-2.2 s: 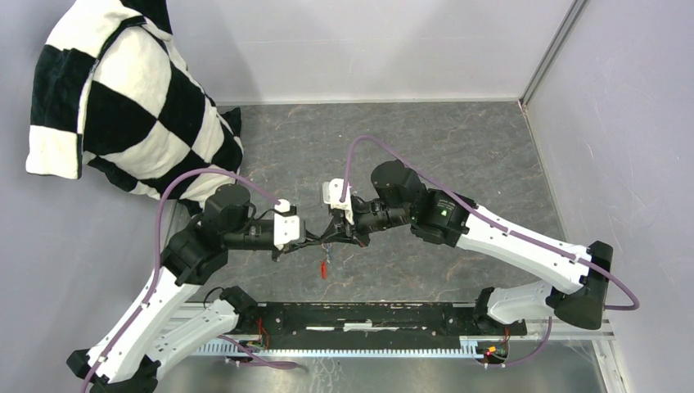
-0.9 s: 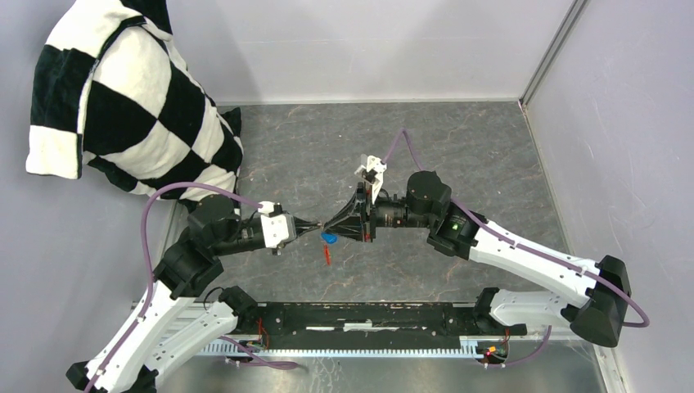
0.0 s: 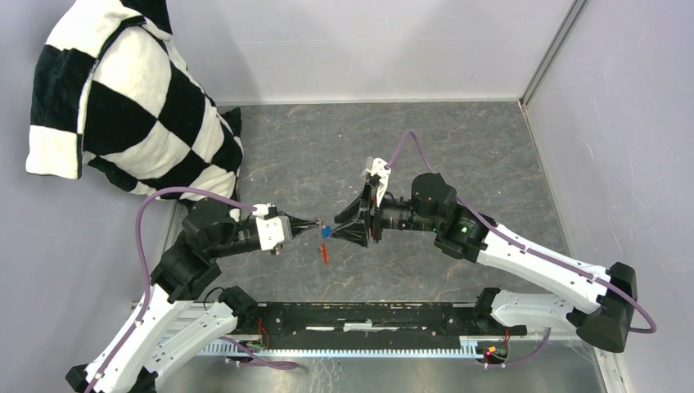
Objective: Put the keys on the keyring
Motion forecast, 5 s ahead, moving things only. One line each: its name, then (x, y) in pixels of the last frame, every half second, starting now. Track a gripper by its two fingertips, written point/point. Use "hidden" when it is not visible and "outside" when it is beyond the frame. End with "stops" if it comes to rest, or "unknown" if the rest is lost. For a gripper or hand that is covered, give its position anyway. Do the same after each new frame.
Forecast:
metal keyring holder with red grip: (322, 243) (324, 240) (324, 248) (325, 251) (325, 249) (325, 251) (324, 255) (324, 259) stops
key with blue tag: (326, 232) (326, 230) (328, 238) (329, 242) (329, 240) (329, 242) (330, 246) (328, 249) (328, 254) stops
robot's left gripper: (319, 223)/(319, 223) (320, 220)/(320, 220) (323, 229)/(323, 229) (323, 231)/(323, 231) (322, 228)/(322, 228) (320, 230)/(320, 230) (321, 234)/(321, 234) (324, 238)/(324, 238) stops
robot's right gripper: (331, 232)/(334, 220) (326, 237)/(331, 216) (331, 244)/(334, 219) (330, 244)/(330, 233) (328, 242)/(328, 242) (330, 243)/(330, 243) (332, 244)/(332, 244) (331, 249)/(331, 249) (337, 247)/(337, 228) (331, 238)/(330, 224) (327, 239)/(325, 228)

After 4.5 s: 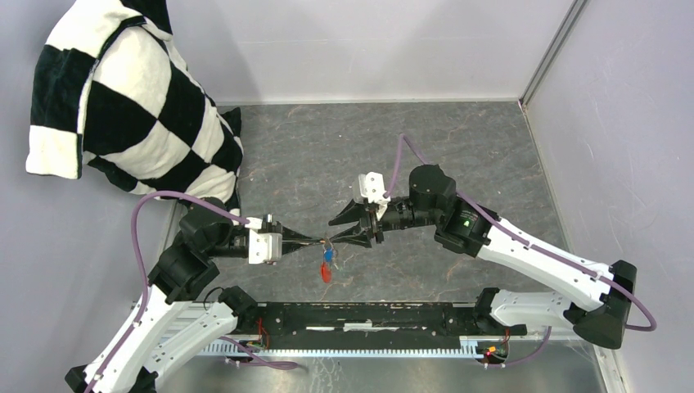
metal keyring holder with red grip: (325, 262) (324, 262) (321, 264) (322, 263) (323, 262) (323, 261) (325, 260) (329, 258) (328, 258) (324, 250) (327, 235)
key with blue tag: (329, 255) (329, 255) (326, 257) (328, 257) (329, 256) (329, 255) (330, 252) (333, 249) (335, 248) (334, 240) (334, 226)
key with green tag: (334, 265) (333, 266) (331, 268) (332, 267) (332, 266) (331, 265) (333, 265) (337, 264) (334, 266) (328, 258) (334, 243)
robot's left gripper: (324, 241)/(324, 241) (324, 241)/(324, 241) (324, 241)/(324, 241) (323, 241)/(323, 241) (323, 239)/(323, 239) (323, 239)/(323, 239) (323, 239)/(323, 239) (324, 236)/(324, 245) (328, 235)/(328, 237) (326, 234)/(326, 234) (330, 207)/(330, 207)
robot's right gripper: (330, 238)/(329, 224) (327, 239)/(325, 228) (326, 242)/(324, 229) (331, 242)/(329, 227) (328, 245)/(326, 231) (327, 243)/(325, 230) (325, 238)/(325, 238) (328, 238)/(328, 238) (329, 237)/(329, 237) (330, 236)/(331, 227) (338, 226)/(343, 204)

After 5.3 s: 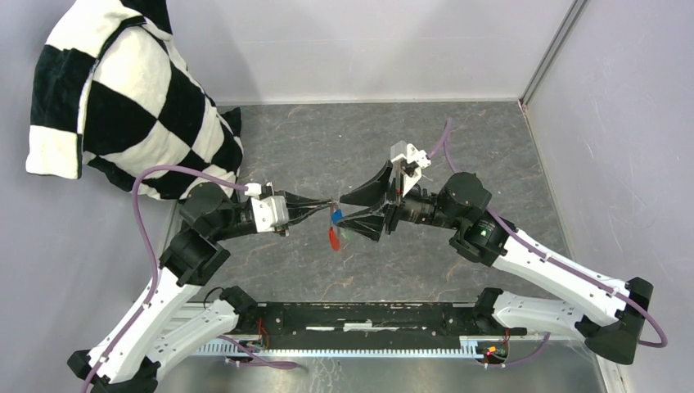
metal keyring holder with red grip: (333, 227) (330, 231) (331, 230) (331, 229) (327, 228) (333, 223) (333, 226) (332, 229) (332, 232) (337, 237) (342, 242)
key with blue tag: (336, 217) (336, 219) (341, 221) (340, 221) (337, 222) (337, 208) (339, 212) (341, 216) (343, 220) (349, 226) (356, 232)
key with green tag: (344, 232) (339, 249) (339, 246) (337, 244) (342, 244) (342, 237) (343, 240) (345, 244) (347, 247) (345, 252) (343, 257)
robot's left gripper: (331, 202)/(331, 202) (329, 205)/(329, 205) (329, 203)/(329, 203) (332, 202)/(332, 202) (335, 200)/(335, 200) (336, 196)/(336, 196) (336, 198)/(336, 198) (337, 202)/(337, 202) (337, 200)/(338, 210) (337, 208)/(338, 222) (344, 212)/(344, 223)
robot's right gripper: (336, 219)/(340, 198) (333, 206)/(333, 204) (335, 203)/(335, 203) (337, 207)/(337, 207) (333, 209)/(334, 207) (339, 211)/(341, 193) (343, 211)/(342, 196) (340, 210)/(339, 200) (340, 204)/(340, 204) (355, 209)/(355, 209) (352, 222)/(352, 222)

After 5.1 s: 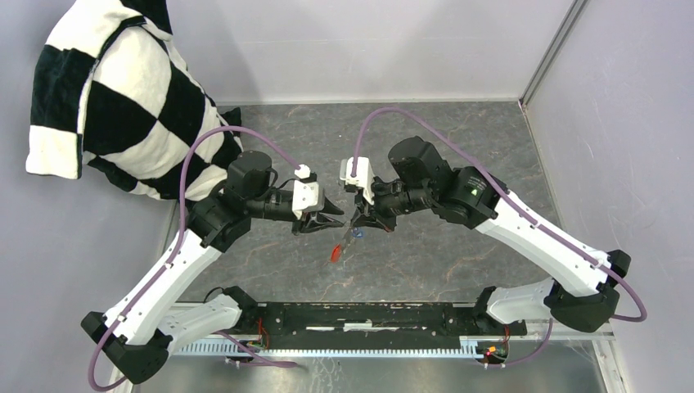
metal keyring holder with red grip: (344, 243) (342, 252) (346, 248) (344, 249) (345, 245) (349, 236) (349, 236) (348, 238) (353, 232) (338, 226) (343, 225)
key with blue tag: (358, 233) (352, 239) (350, 240) (350, 241) (352, 233) (354, 219) (354, 219) (353, 226) (353, 223) (337, 221) (360, 220)
key with green tag: (343, 258) (349, 271) (363, 254) (358, 253) (355, 255) (354, 258) (354, 247) (351, 248) (353, 247) (333, 234) (326, 229)
robot's left gripper: (344, 215)/(344, 224) (344, 222)/(343, 233) (342, 226)/(342, 226) (341, 228)/(341, 228) (342, 222)/(342, 222) (348, 206)/(348, 206) (348, 213)/(348, 213) (347, 217)/(347, 217) (336, 202)/(339, 242) (298, 174)/(322, 200) (273, 170)/(302, 188)
robot's right gripper: (351, 223)/(351, 223) (347, 227)/(347, 227) (344, 228)/(344, 228) (342, 229)/(342, 229) (346, 226)/(351, 203) (355, 224)/(360, 206) (353, 219)/(353, 207) (349, 215)/(349, 215) (353, 210)/(353, 210) (335, 207)/(335, 207) (364, 203)/(364, 203)

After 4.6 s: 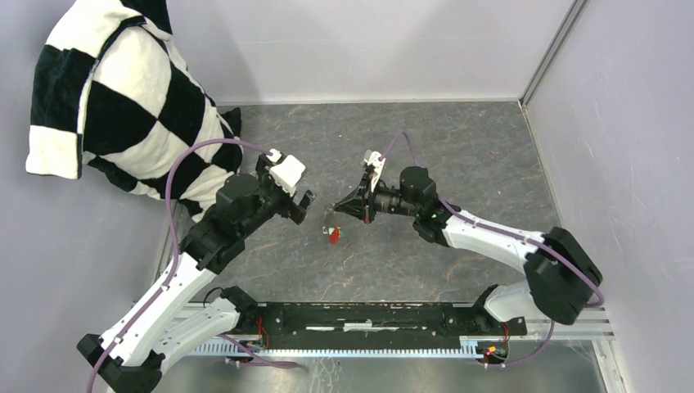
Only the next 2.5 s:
metal keyring holder with red grip: (332, 225) (347, 225) stops
key with blue tag: (332, 220) (371, 220) (375, 222) stops
robot's left gripper: (287, 171)/(314, 193) (272, 172)/(302, 189) (247, 173)/(276, 185) (261, 189)/(287, 198) (258, 188)/(284, 194) (251, 179)/(279, 182)
robot's right gripper: (335, 206)/(335, 206) (371, 208)/(371, 207) (387, 198)/(408, 181) (464, 209)/(497, 210) (477, 196)/(509, 202) (472, 193)/(504, 195)

